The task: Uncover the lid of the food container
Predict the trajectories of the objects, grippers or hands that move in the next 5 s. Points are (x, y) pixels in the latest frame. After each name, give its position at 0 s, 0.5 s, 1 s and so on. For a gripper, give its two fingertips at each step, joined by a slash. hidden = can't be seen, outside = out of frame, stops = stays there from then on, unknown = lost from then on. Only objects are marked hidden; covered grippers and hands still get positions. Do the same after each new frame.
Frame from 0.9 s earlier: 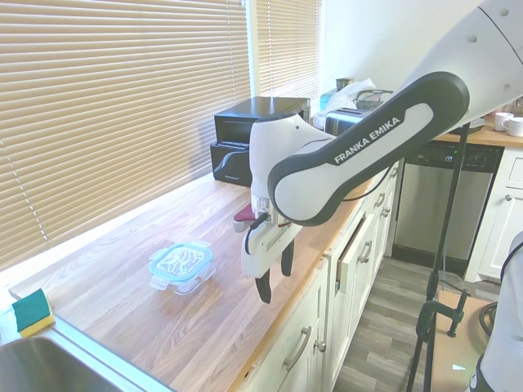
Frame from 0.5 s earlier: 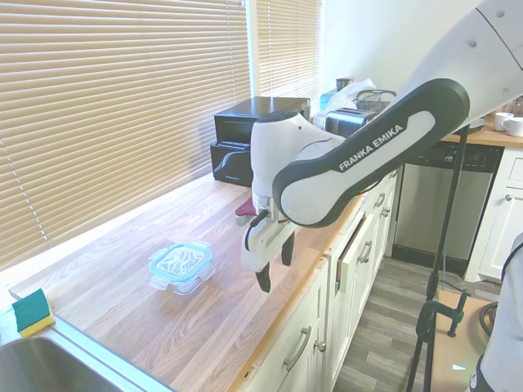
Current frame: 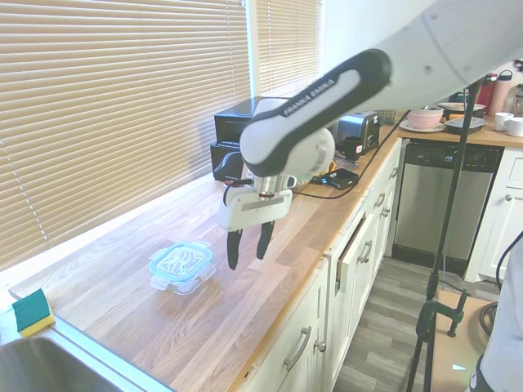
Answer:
clear lid with blue rim: (181, 262) (181, 262) (181, 262) (181, 262) (181, 262) (181, 262) (177, 265) (174, 265) (165, 268) (161, 272) (170, 291)
clear glass food container: (183, 270) (183, 270) (183, 270) (183, 270) (183, 270) (183, 270) (180, 274) (178, 275) (172, 283) stops
gripper: (261, 257)/(237, 267) (228, 245)/(207, 236) (215, 245)/(199, 231) (207, 251)/(192, 235) (201, 252)/(187, 236) (196, 255)/(187, 243) (192, 253)/(187, 249) (187, 243)/(187, 243) (175, 235)/(175, 235) (167, 237)/(167, 237) (162, 261)/(162, 261)

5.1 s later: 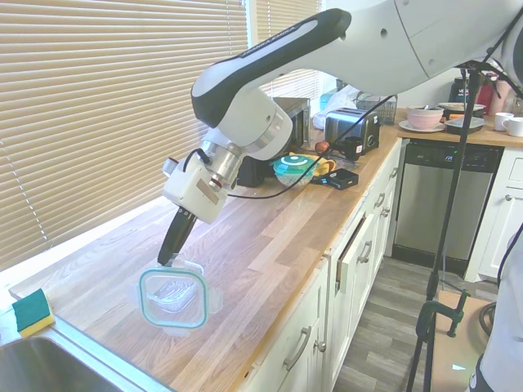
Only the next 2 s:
clear lid with blue rim: (173, 297) (233, 245) (245, 238) (238, 257) (238, 270)
gripper: (172, 257)/(172, 257) (237, 212)/(237, 212) (236, 216)/(236, 216) (222, 252)/(222, 252) (220, 284)/(220, 284)

